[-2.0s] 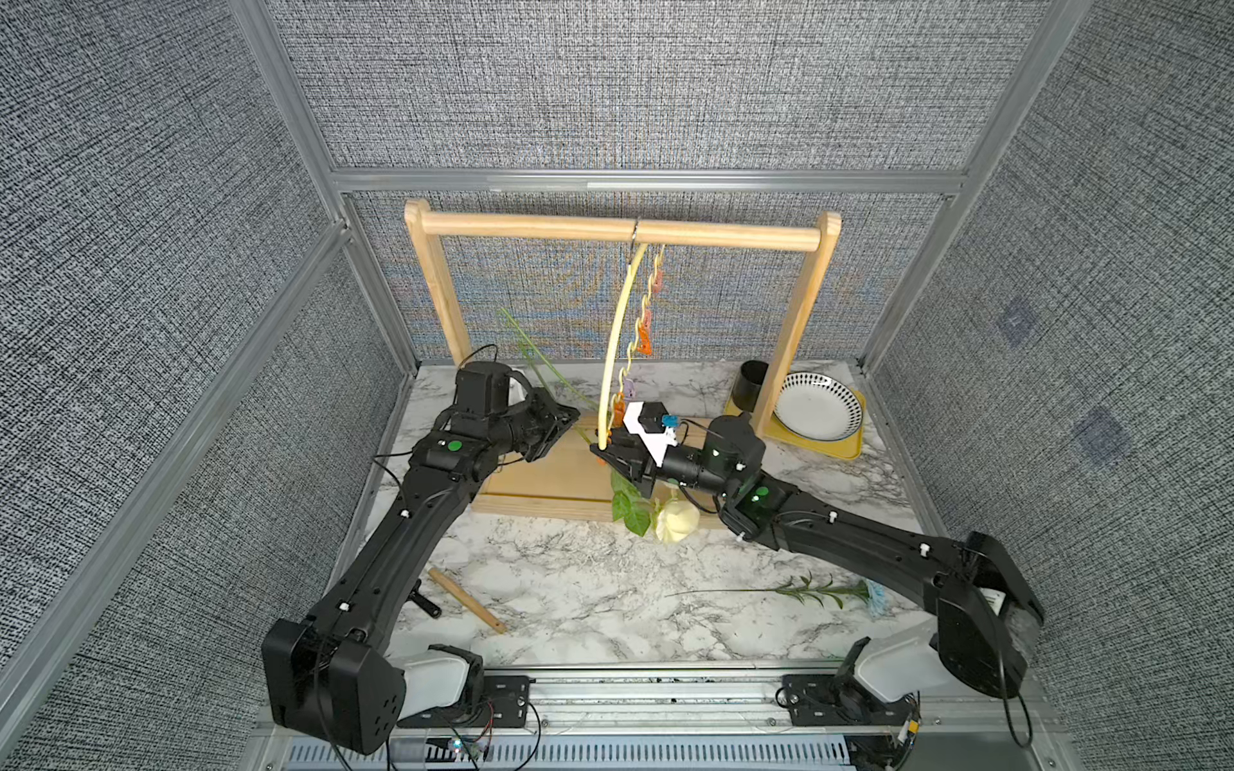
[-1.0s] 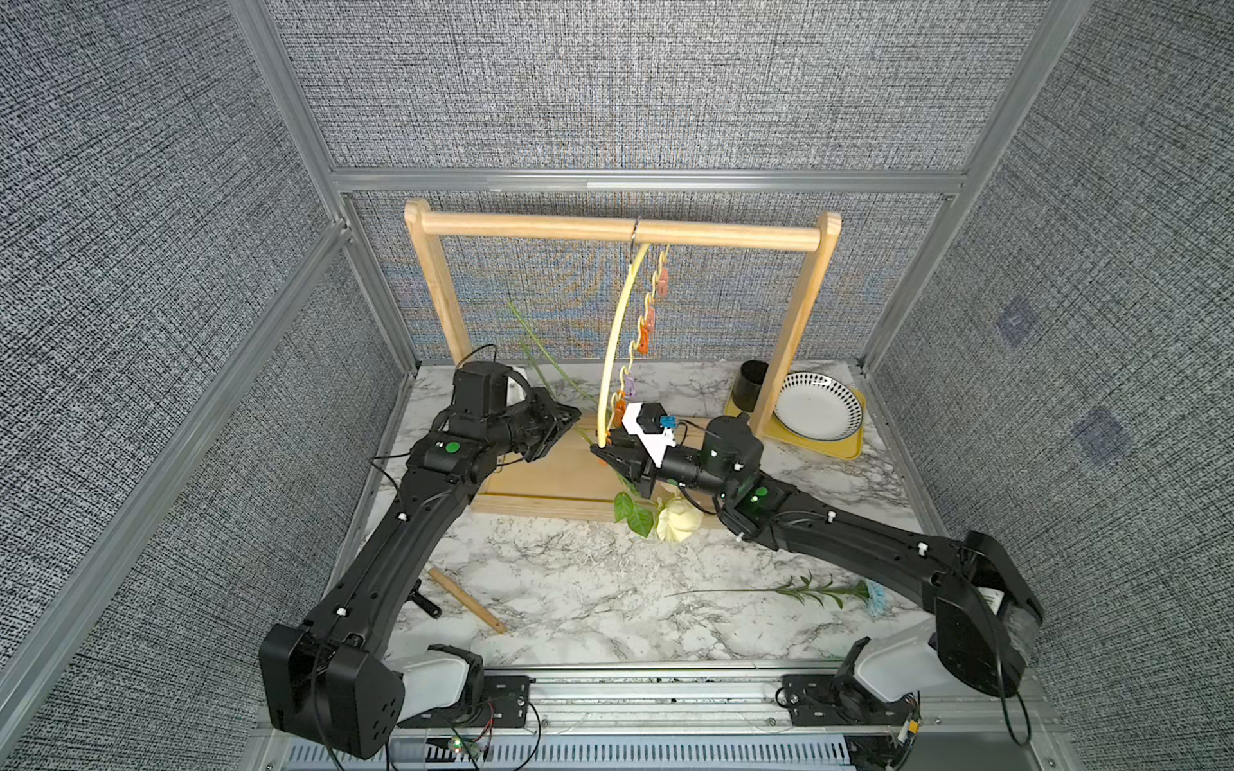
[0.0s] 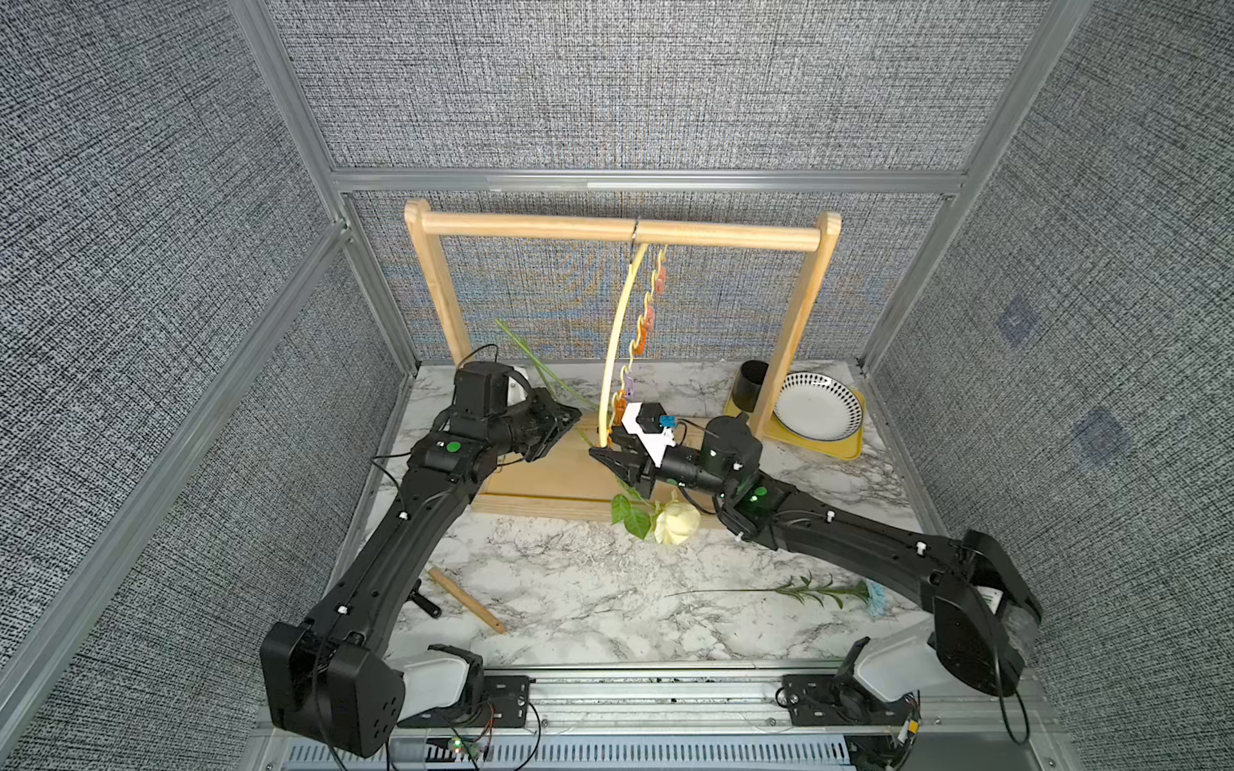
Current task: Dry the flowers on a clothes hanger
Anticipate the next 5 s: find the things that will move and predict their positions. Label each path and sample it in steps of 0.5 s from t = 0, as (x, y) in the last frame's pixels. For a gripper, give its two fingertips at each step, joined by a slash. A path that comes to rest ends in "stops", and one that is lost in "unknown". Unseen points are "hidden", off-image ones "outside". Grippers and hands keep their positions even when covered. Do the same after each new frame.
peach rose: (590, 409) (590, 409) (599, 410) (607, 411) (615, 411) stops
robot's left gripper: (578, 415)/(580, 413) (573, 418)/(579, 409) (551, 421)/(573, 396) (505, 432)/(545, 403) (474, 421)/(522, 396) (438, 422)/(493, 396) (429, 422)/(486, 396) (430, 421)/(487, 395) (424, 422)/(483, 397) (415, 433)/(474, 405) (381, 464)/(433, 422)
robot's right gripper: (590, 449)/(598, 431) (590, 452)/(600, 428) (595, 457)/(606, 432) (609, 467)/(622, 437) (615, 471)/(632, 433) (622, 470)/(641, 430) (612, 463)/(639, 421) (616, 453)/(649, 414) (620, 454)/(652, 410) (654, 482)/(677, 426) (702, 568)/(701, 521)

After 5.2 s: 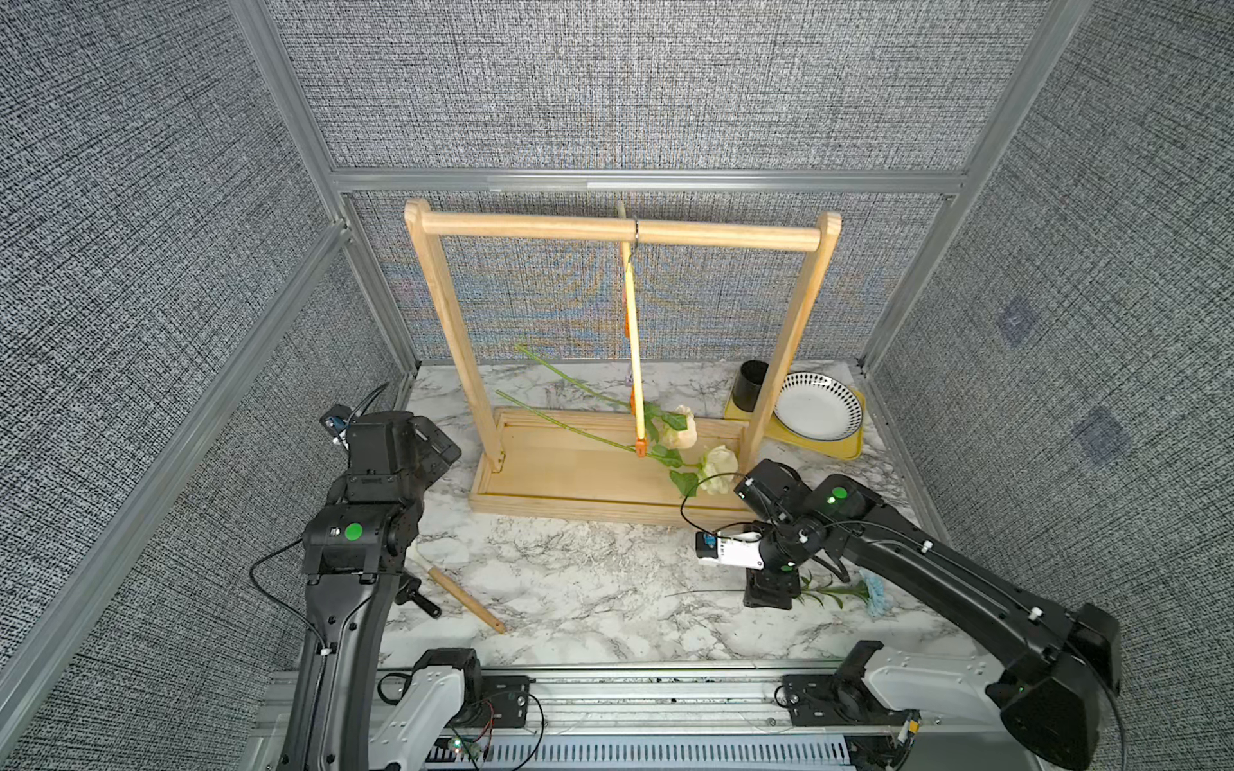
blue carnation: (810, 592) (810, 592) (799, 584) (793, 584) (759, 570) (707, 530) (654, 484) (630, 492) (625, 493) (623, 493) (600, 489)
robot's left gripper: (383, 476)/(433, 433) (384, 500)/(427, 452) (399, 509)/(438, 463) (399, 508)/(440, 462) (409, 506)/(449, 461) (419, 432)/(471, 407) (518, 425)/(549, 450) (584, 442)/(604, 480) (612, 445)/(623, 466) (622, 450)/(623, 452) (602, 440)/(603, 442)
robot's right gripper: (749, 604)/(746, 560) (811, 622)/(809, 581) (801, 593)/(803, 568) (795, 598)/(796, 580) (770, 583)/(770, 575) (680, 544)/(680, 536) (644, 494)/(645, 485) (618, 497)/(619, 489) (611, 495)/(612, 487) (608, 497)/(609, 489) (624, 510)/(629, 472)

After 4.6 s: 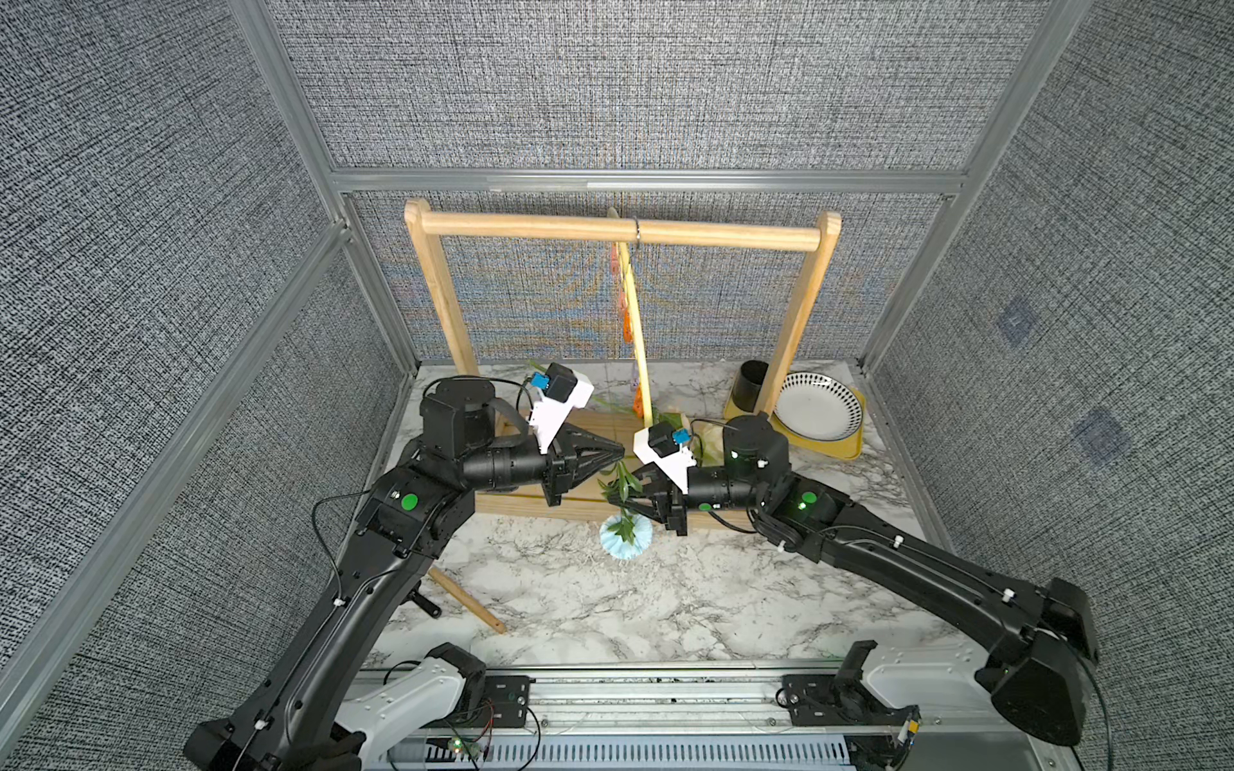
blue carnation: (623, 493) (588, 489) (505, 503) (487, 493) (473, 477) (503, 446) (520, 421) (534, 409) (547, 404) (565, 396) (579, 392)
robot's left gripper: (622, 449)/(623, 452) (585, 438)/(587, 440) (494, 455)/(496, 456) (425, 465)/(428, 465) (433, 426)/(436, 425) (480, 400)/(482, 399) (496, 381)/(498, 381) (509, 371)/(511, 371) (522, 365)/(524, 365) (537, 353)/(538, 353) (551, 348)/(552, 348)
robot's right gripper: (608, 497)/(610, 488) (639, 513)/(644, 470) (693, 446)/(708, 406) (688, 402)/(704, 372) (681, 397)/(695, 368) (668, 389)/(677, 359) (654, 397)/(658, 366) (637, 392)/(639, 360) (630, 391)/(633, 361) (627, 382)/(630, 360) (624, 381)/(630, 358)

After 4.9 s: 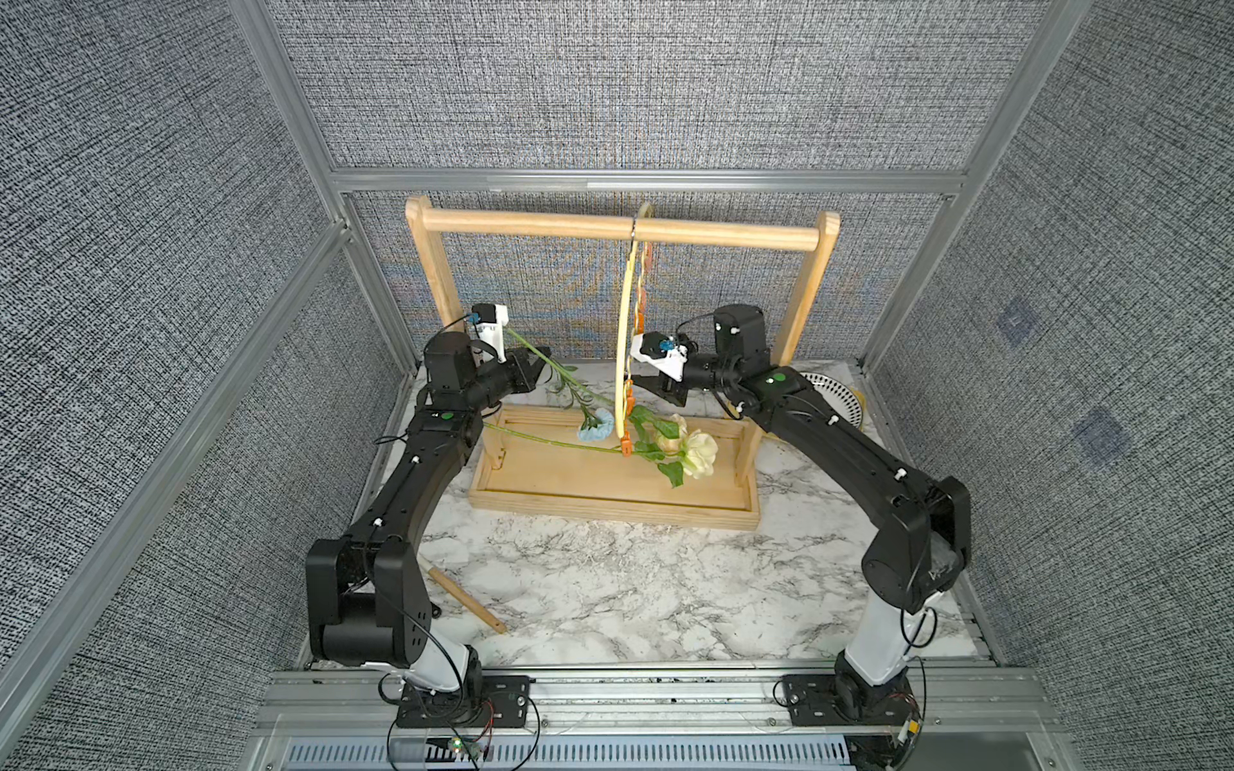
white rose: (625, 451) (633, 458) (641, 457) (646, 452) (652, 445) stops
blue carnation: (577, 393) (585, 389) (595, 386) (604, 390) (613, 393) (617, 387) (613, 384) (604, 388) (589, 383) (577, 377) (588, 377)
robot's left gripper: (548, 351)/(549, 350) (559, 346)/(560, 346) (570, 339)/(572, 338) (586, 347)/(587, 347) (588, 354)/(589, 354) (591, 351)/(593, 352) (592, 350)/(593, 351) (583, 357)/(584, 358) (560, 347)/(562, 347) (547, 333)/(548, 334) (565, 338)/(566, 338)

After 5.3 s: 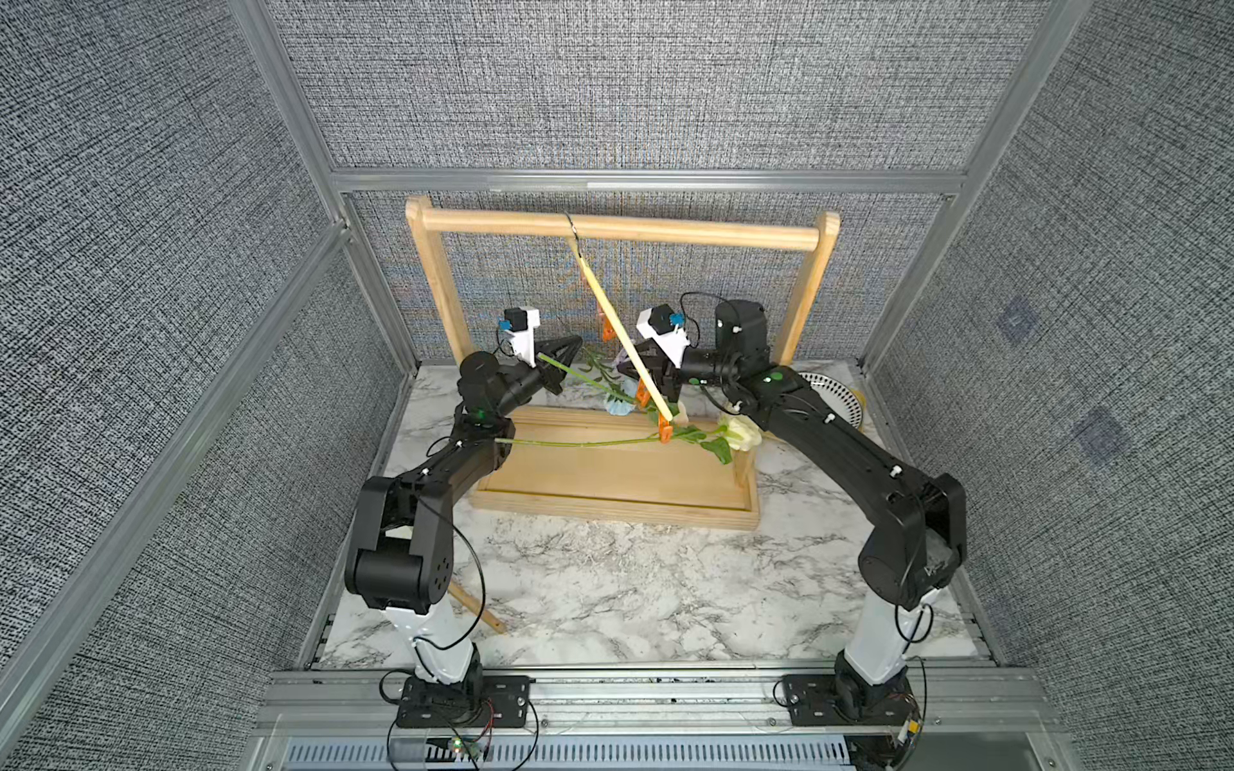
yellow clip hanger: (619, 332) (613, 328) (613, 328) (614, 328) (615, 328) (613, 327) (609, 322) (601, 324) (595, 327) stops
white rose: (656, 438) (652, 436) (649, 437) (648, 438) (646, 438) (638, 441) (624, 443) (614, 443) (607, 446) (606, 452) (596, 451)
peach rose: (627, 395) (623, 389) (622, 388) (622, 388) (622, 389) (618, 389) (612, 393) (603, 400) (597, 401) (591, 407) (584, 407)
blue carnation: (602, 376) (621, 380) (624, 381) (627, 382) (629, 382) (633, 382) (636, 384) (622, 388) (611, 396) (600, 405) (592, 401)
robot's left gripper: (580, 339)/(581, 339) (595, 349)/(596, 350) (598, 349)/(599, 350) (603, 353)/(604, 354) (604, 354)/(606, 354) (605, 354)/(607, 355) (605, 354)/(607, 355) (596, 347)/(606, 354) (576, 343)/(592, 352) (559, 345)/(582, 356) (530, 357)/(564, 369)
robot's right gripper: (619, 366)/(623, 354) (618, 361)/(623, 350) (615, 358)/(621, 347) (615, 355)/(620, 347) (614, 355)/(619, 348) (613, 357)/(620, 346) (613, 356)/(623, 342) (617, 360)/(627, 344) (622, 359)/(632, 343) (634, 360)/(646, 343) (647, 365)/(660, 349)

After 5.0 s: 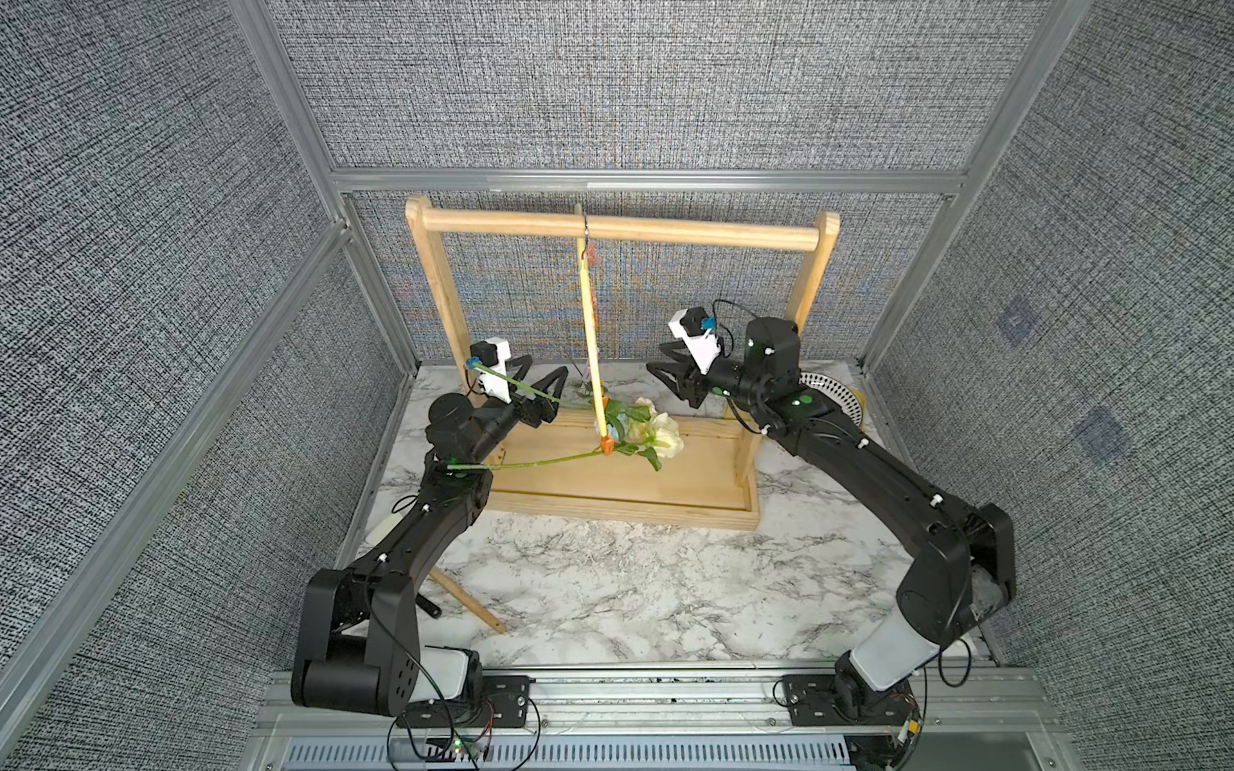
white rose: (596, 451) (597, 451) (604, 450) (618, 448) (623, 446) (619, 446) (615, 447) (612, 447) stops
robot's left gripper: (530, 357)/(564, 369) (492, 364)/(536, 371) (458, 378)/(508, 378) (389, 441)/(444, 417) (390, 522)/(440, 491) (438, 492)/(488, 483) (461, 472)/(508, 470) (458, 464)/(506, 461) stops
robot's right gripper: (647, 365)/(660, 349) (656, 369)/(669, 352) (676, 384)/(691, 365) (719, 424)/(744, 395) (766, 469)/(821, 451) (820, 494)/(875, 502) (799, 484)/(850, 485) (788, 466)/(835, 465) stops

